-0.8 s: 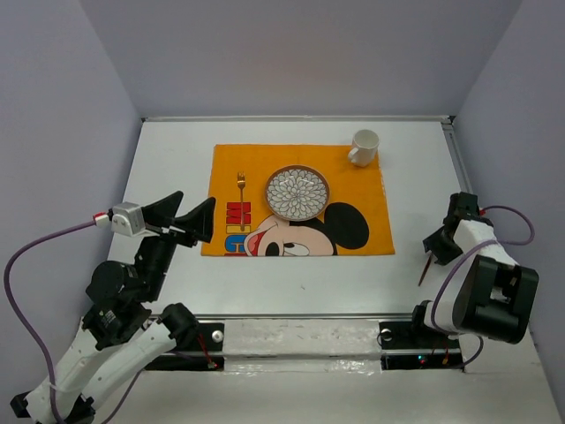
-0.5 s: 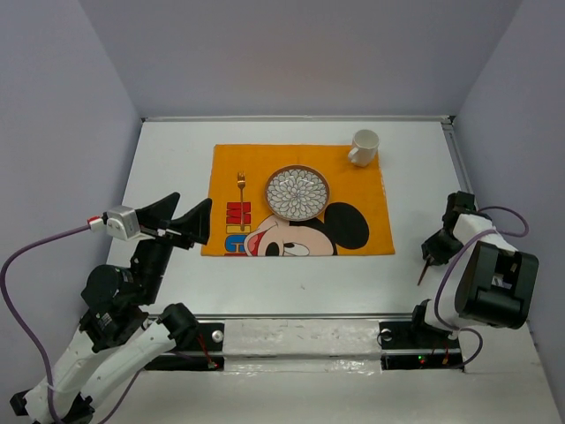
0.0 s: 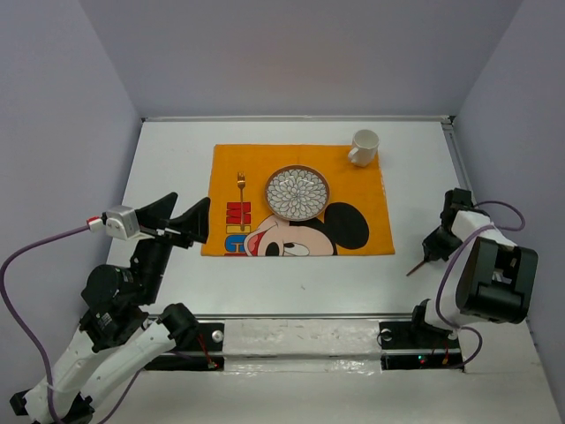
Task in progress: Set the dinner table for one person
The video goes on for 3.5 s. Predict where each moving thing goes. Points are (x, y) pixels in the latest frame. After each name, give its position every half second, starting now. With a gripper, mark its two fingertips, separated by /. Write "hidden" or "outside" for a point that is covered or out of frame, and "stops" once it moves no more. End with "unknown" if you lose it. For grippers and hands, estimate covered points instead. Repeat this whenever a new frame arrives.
copper table knife: (433, 254) (387, 219) (354, 197) stops
robot's left gripper: (176, 192)/(208, 196) (185, 189)/(218, 193) (190, 186)/(224, 187) (190, 184)/(224, 185) (190, 184)/(224, 185) (189, 184)/(223, 184) (190, 184)/(224, 184) (181, 165)/(217, 165)
robot's right gripper: (427, 258)/(427, 258) (397, 200)/(397, 200) (355, 205)/(355, 205) (349, 204)/(349, 204) (351, 203)/(351, 203) (348, 202)/(355, 202) (357, 163)/(385, 166) (418, 162)/(449, 160)

